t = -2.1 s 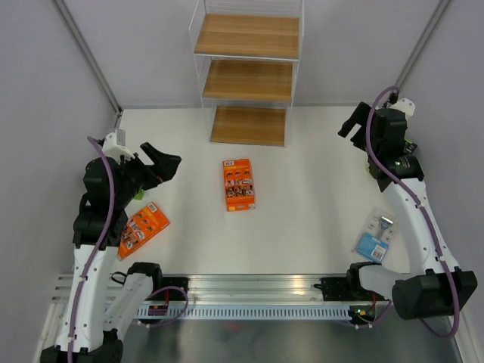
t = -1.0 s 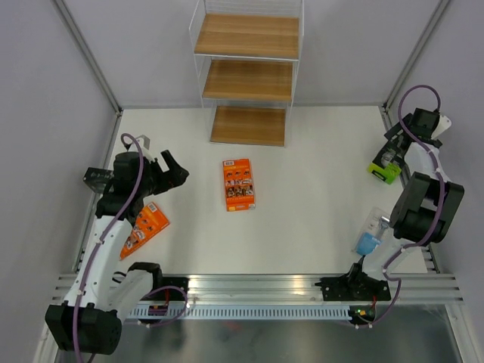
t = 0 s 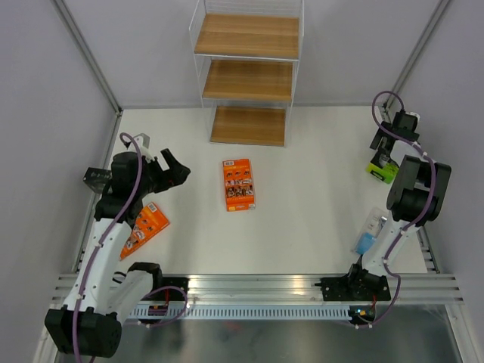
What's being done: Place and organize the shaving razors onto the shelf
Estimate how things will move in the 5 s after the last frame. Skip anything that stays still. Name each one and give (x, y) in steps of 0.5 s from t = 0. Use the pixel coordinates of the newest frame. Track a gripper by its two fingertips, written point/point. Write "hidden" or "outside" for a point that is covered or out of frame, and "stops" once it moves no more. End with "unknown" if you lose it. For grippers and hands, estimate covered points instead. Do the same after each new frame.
black and green razor box: (389, 158) (366, 160) (319, 182) (297, 202) (297, 202) (297, 202) (299, 204) (299, 202) (297, 196) (297, 193) (291, 185)
robot's left gripper: (167, 177)/(188, 170) (166, 175)/(187, 170) (174, 177)/(195, 173) (222, 191)/(241, 189) (263, 221)/(276, 216) (276, 231)/(286, 224) (281, 230)/(287, 224) (279, 218)/(283, 214) (271, 207)/(275, 204) (274, 198)/(274, 198) (264, 178)/(264, 178)
robot's right gripper: (376, 148)/(396, 156) (353, 155)/(367, 158) (297, 179)/(310, 180) (283, 190)/(307, 194) (312, 158)/(335, 164) (298, 166)/(318, 171) (298, 174)/(314, 179) (309, 179)/(324, 185) (313, 189)/(327, 197) (312, 188)/(326, 196) (305, 187)/(320, 196)

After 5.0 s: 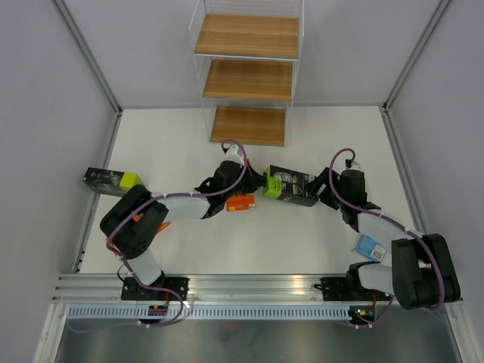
black and green razor box: (291, 185) (266, 167) (251, 159) (245, 155) (236, 151) (232, 152) (231, 153) (230, 153) (229, 153) (229, 151) (229, 148)
robot's left gripper: (264, 178)/(264, 178) (241, 155)/(241, 155) (228, 150)/(228, 150) (226, 151)/(226, 151) (225, 152)/(225, 152) (227, 167)/(227, 167) (229, 167)/(229, 167) (231, 165)/(231, 165) (231, 165)/(231, 165) (231, 166)/(231, 166) (229, 162)/(229, 162)
robot's right gripper: (305, 187)/(320, 196) (299, 201)/(310, 209) (270, 188)/(273, 189) (252, 172)/(254, 173) (251, 159)/(254, 160) (245, 146)/(258, 151) (236, 153)/(253, 159) (229, 147)/(245, 154) (227, 148)/(242, 157) (230, 149)/(239, 156) (232, 142)/(240, 148)

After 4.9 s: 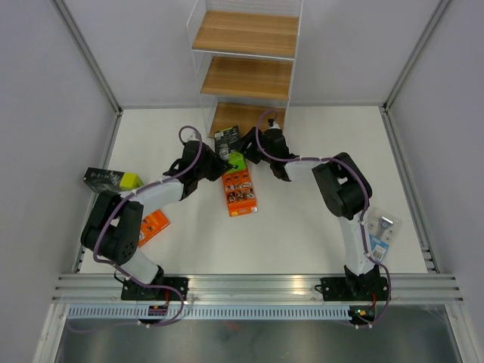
black and green razor box: (230, 149) (228, 145) (228, 144) (234, 145) (238, 144) (235, 143) (232, 136) (233, 132) (240, 128) (243, 126) (238, 134)
robot's left gripper: (230, 165)/(230, 165) (222, 142)/(222, 142) (208, 144)/(208, 144) (218, 146)/(218, 146) (223, 139)/(223, 139) (226, 134)/(226, 134) (217, 139)/(220, 137) (214, 143)/(217, 141) (210, 154)/(212, 152) (205, 154)/(207, 153) (203, 157)/(204, 156)
robot's right gripper: (231, 146)/(240, 152) (230, 137)/(238, 142) (232, 134)/(240, 141) (241, 137)/(248, 144) (244, 134)/(252, 141) (238, 132)/(248, 138) (230, 126)/(241, 130) (227, 123)/(240, 125) (242, 117)/(255, 117) (237, 124)/(248, 119) (223, 138)/(244, 129)

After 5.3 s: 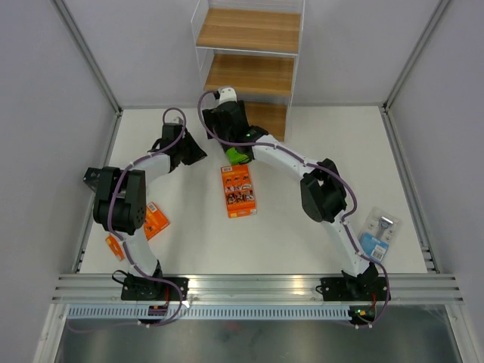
black and green razor box: (234, 140) (234, 140) (234, 139) (234, 137) (232, 137) (229, 138) (229, 134) (231, 127) (230, 119) (229, 114) (228, 113)
robot's left gripper: (204, 156)/(206, 155) (223, 156)/(226, 155) (224, 152)/(229, 149) (226, 137)/(229, 135) (208, 136)/(213, 134) (213, 166)/(216, 164) (223, 162)/(225, 160) (233, 144)/(235, 142) (229, 132)/(231, 131) (219, 131)/(221, 129) (221, 139)/(224, 138)
robot's right gripper: (211, 126)/(234, 120) (246, 132)/(267, 133) (248, 145)/(262, 146) (246, 146)/(255, 149) (236, 135)/(244, 139) (240, 138)/(251, 142) (249, 143)/(263, 147) (266, 157)/(282, 161) stops

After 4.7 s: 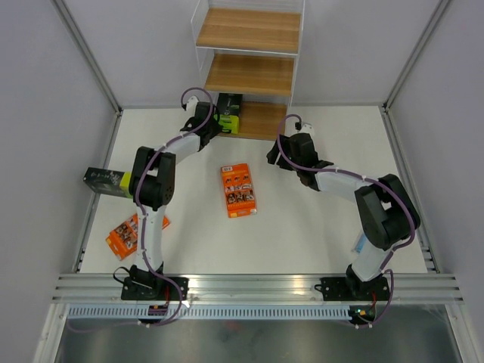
black and green razor box: (114, 183) (114, 183) (114, 183) (114, 183) (114, 183) (115, 182) (131, 173) (175, 170) (224, 159) (249, 134) (256, 121)
robot's left gripper: (217, 129)/(219, 127) (221, 139)/(226, 137) (180, 154)/(200, 141) (134, 191)/(148, 169) (119, 191)/(130, 168) (123, 192)/(134, 172) (129, 186)/(136, 174) (181, 173)/(190, 161) (231, 169)/(246, 165) (240, 139)/(254, 142) (250, 126)/(261, 132)
robot's right gripper: (269, 155)/(285, 159) (266, 155)/(285, 159) (274, 177)/(294, 178) (269, 187)/(289, 188) (263, 188)/(282, 189) (257, 185)/(276, 185) (251, 183)/(269, 179) (226, 192)/(242, 174) (273, 180)/(298, 178) (296, 180)/(321, 185) (297, 182)/(321, 187)

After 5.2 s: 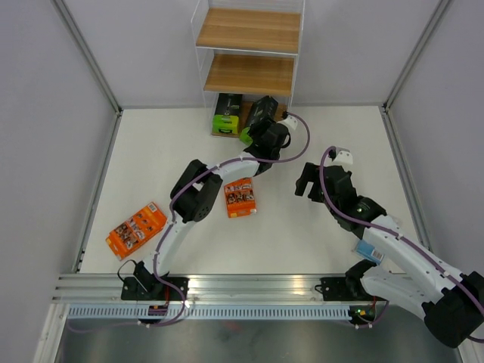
black and green razor box: (259, 120) (260, 124) (264, 132) (265, 132) (266, 131) (267, 129) (271, 125) (274, 124) (272, 125) stops
robot's left gripper: (254, 125)/(263, 133) (254, 123)/(267, 136) (252, 124)/(272, 137) (234, 145)/(255, 146) (243, 157)/(260, 152) (250, 153)/(262, 147) (264, 142)/(271, 137) (269, 143)/(275, 138) (247, 140)/(259, 131) (222, 143)/(234, 136) (214, 143)/(226, 137)
robot's right gripper: (297, 182)/(322, 187) (298, 183)/(323, 187) (296, 184)/(320, 188) (296, 185)/(320, 189) (295, 186)/(319, 190) (294, 186)/(319, 189) (299, 182)/(325, 185) (302, 178)/(327, 182) (280, 154)/(301, 162) (262, 143)/(277, 156) (263, 126)/(276, 141)

